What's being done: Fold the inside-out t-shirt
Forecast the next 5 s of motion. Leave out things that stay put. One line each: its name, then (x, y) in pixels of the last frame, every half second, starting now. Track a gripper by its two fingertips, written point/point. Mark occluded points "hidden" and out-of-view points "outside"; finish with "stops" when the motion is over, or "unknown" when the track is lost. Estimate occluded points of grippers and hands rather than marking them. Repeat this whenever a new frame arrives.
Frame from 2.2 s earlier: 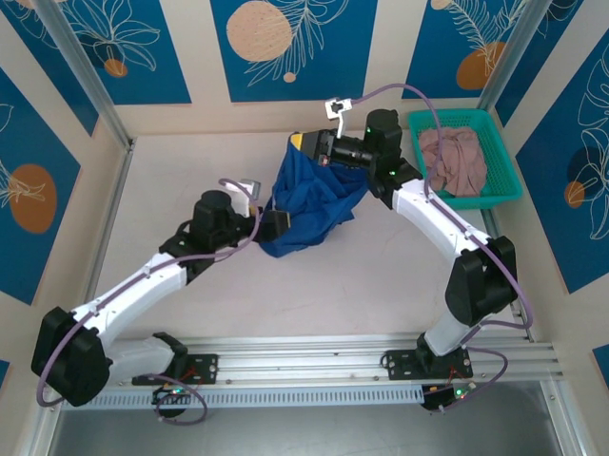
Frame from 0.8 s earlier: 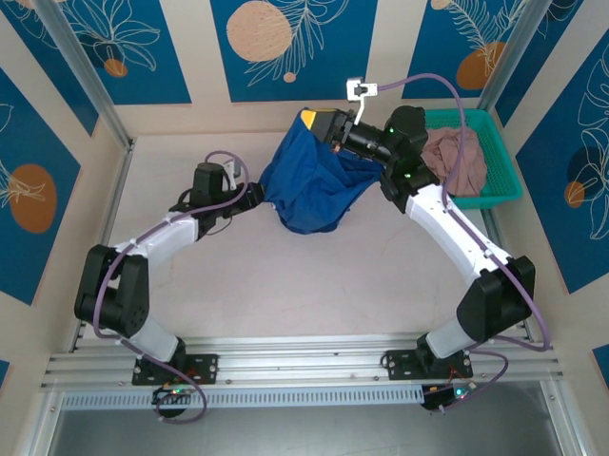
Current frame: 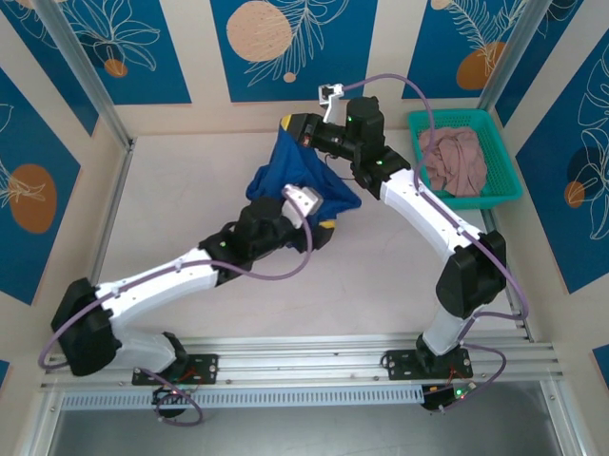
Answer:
blue t-shirt: (299, 184) (300, 172) (308, 181) (303, 196) (302, 200) (287, 179) (280, 199) (293, 209) (305, 218) (313, 223) (312, 223)
robot's left gripper: (309, 202)/(330, 222) (319, 220)/(334, 238) (281, 206)/(303, 221) (238, 194)/(262, 195) (271, 211)/(280, 211) (233, 156)/(233, 156) (234, 170)/(234, 170) (223, 200)/(232, 199) (260, 219)/(275, 223) (259, 200)/(274, 202) (270, 195)/(283, 197)
robot's right gripper: (283, 121)/(283, 121) (296, 103)/(297, 103) (298, 104)/(299, 104) (300, 133)/(300, 133) (300, 144)/(300, 143) (344, 120)/(344, 119) (330, 139)/(330, 139) (315, 146)/(315, 146) (307, 150)/(307, 150) stops

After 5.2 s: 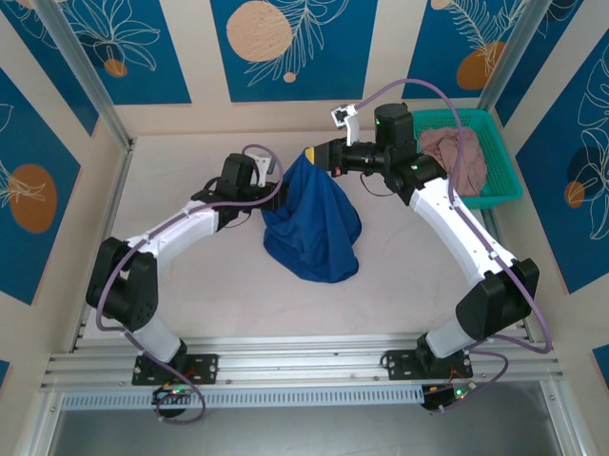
blue t-shirt: (312, 223) (307, 210) (289, 216) (276, 225) (281, 238) (279, 240) (276, 242) (291, 236) (310, 227) (318, 229) (319, 234)
robot's left gripper: (275, 192)/(284, 193) (264, 166)/(264, 166) (216, 151)/(216, 151) (200, 190)/(200, 190) (223, 254)/(223, 254) (240, 241)/(261, 246) (269, 239)/(278, 243) (235, 182)/(236, 182) (230, 169)/(230, 169) (222, 232)/(240, 229) (267, 253)/(282, 252)
robot's right gripper: (307, 153)/(308, 152) (335, 145)/(336, 145) (346, 169)/(346, 169) (358, 212)/(359, 212) (347, 228)/(348, 228) (337, 227)/(337, 227) (336, 227)/(337, 227) (357, 189)/(357, 189) (368, 145)/(368, 145) (312, 179)/(312, 179) (310, 178)/(310, 178)

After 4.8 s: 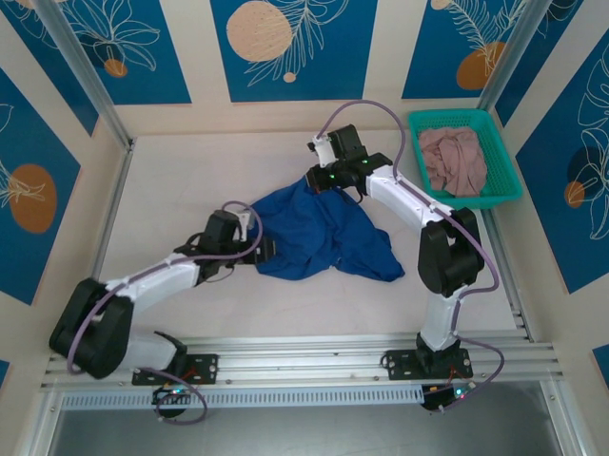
blue t-shirt: (319, 234) (319, 234) (317, 234) (314, 234) (311, 234) (308, 235) (308, 236) (308, 238) (308, 239) (308, 241) (308, 248)
robot's left gripper: (255, 248)/(272, 247) (276, 247)/(284, 247) (274, 231)/(274, 231) (261, 232)/(261, 232) (239, 219)/(239, 219) (237, 223)/(237, 223) (238, 228)/(238, 228) (220, 252)/(230, 250) (262, 240)/(282, 249) (297, 243)/(297, 243) (304, 226)/(304, 226)
robot's right gripper: (310, 179)/(310, 178) (310, 178)/(310, 177) (327, 201)/(345, 196) (314, 256)/(328, 253) (332, 242)/(333, 242) (329, 279)/(338, 276) (314, 254)/(324, 249) (323, 239)/(323, 239) (320, 240)/(321, 240) (328, 241)/(328, 241) (343, 227)/(344, 227)

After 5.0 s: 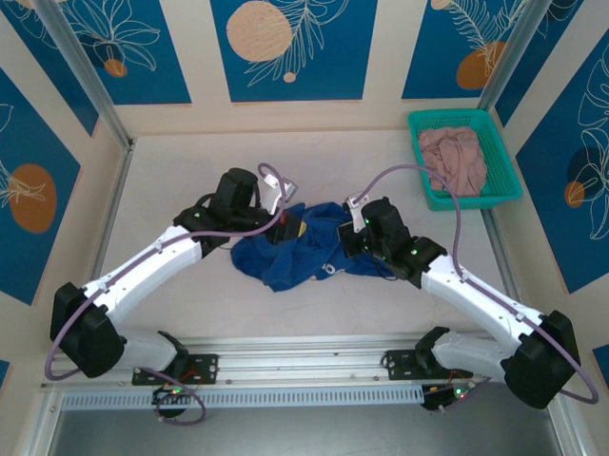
robot's left gripper: (304, 226)/(304, 226) (301, 228)/(301, 228) (300, 226)/(300, 226) (272, 208)/(283, 211) (288, 244)/(298, 249) (300, 248)/(307, 251) (306, 230)/(314, 233) (298, 219)/(298, 219) (295, 224)/(295, 224) stops
robot's right gripper: (343, 228)/(344, 227) (339, 245)/(352, 237) (322, 241)/(325, 238) (315, 242)/(315, 241) (317, 236)/(317, 236) (318, 235)/(318, 235) (319, 236)/(319, 236) (334, 228)/(334, 228) (334, 222)/(344, 219) (319, 238)/(328, 229) (299, 248)/(305, 241)

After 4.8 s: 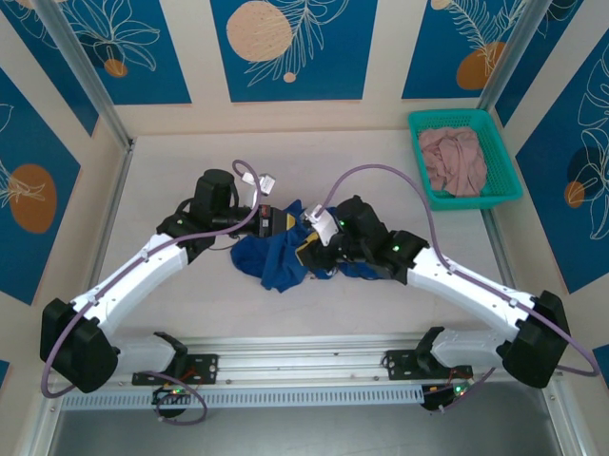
robot's left gripper: (293, 221)/(293, 221) (293, 221)/(293, 221) (293, 221)/(293, 221) (281, 211)/(281, 211) (275, 209)/(275, 209) (277, 210)/(277, 210) (278, 211)/(278, 211) (276, 210)/(276, 210) (275, 211)/(275, 211) (256, 227)/(269, 231) (290, 233)/(304, 241)
robot's right gripper: (298, 251)/(304, 244) (303, 241)/(310, 234) (305, 238)/(307, 236) (322, 246)/(322, 246) (336, 251)/(336, 250) (311, 245)/(319, 236) (284, 248)/(290, 239) (313, 232)/(313, 232) (326, 235)/(326, 235) (314, 220)/(314, 220) (314, 219)/(314, 219)

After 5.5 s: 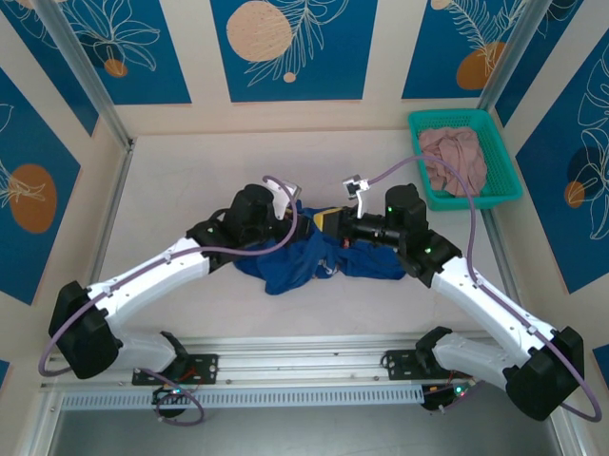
robot's left gripper: (295, 215)/(306, 220) (296, 215)/(296, 215) (285, 215)/(285, 215) (283, 213)/(283, 213) (284, 214)/(284, 214) (281, 212)/(281, 212) (270, 207)/(270, 207) (266, 206)/(266, 206) (274, 214)/(274, 214) (281, 213)/(281, 214) (284, 217)/(284, 217)
robot's right gripper: (316, 217)/(316, 217) (325, 215)/(326, 214) (326, 222)/(338, 215) (285, 262)/(294, 250) (298, 233)/(308, 227) (300, 230)/(301, 229) (308, 234)/(309, 233) (310, 235)/(311, 234) (322, 233)/(323, 233) (305, 237)/(315, 226) (291, 229)/(293, 227)

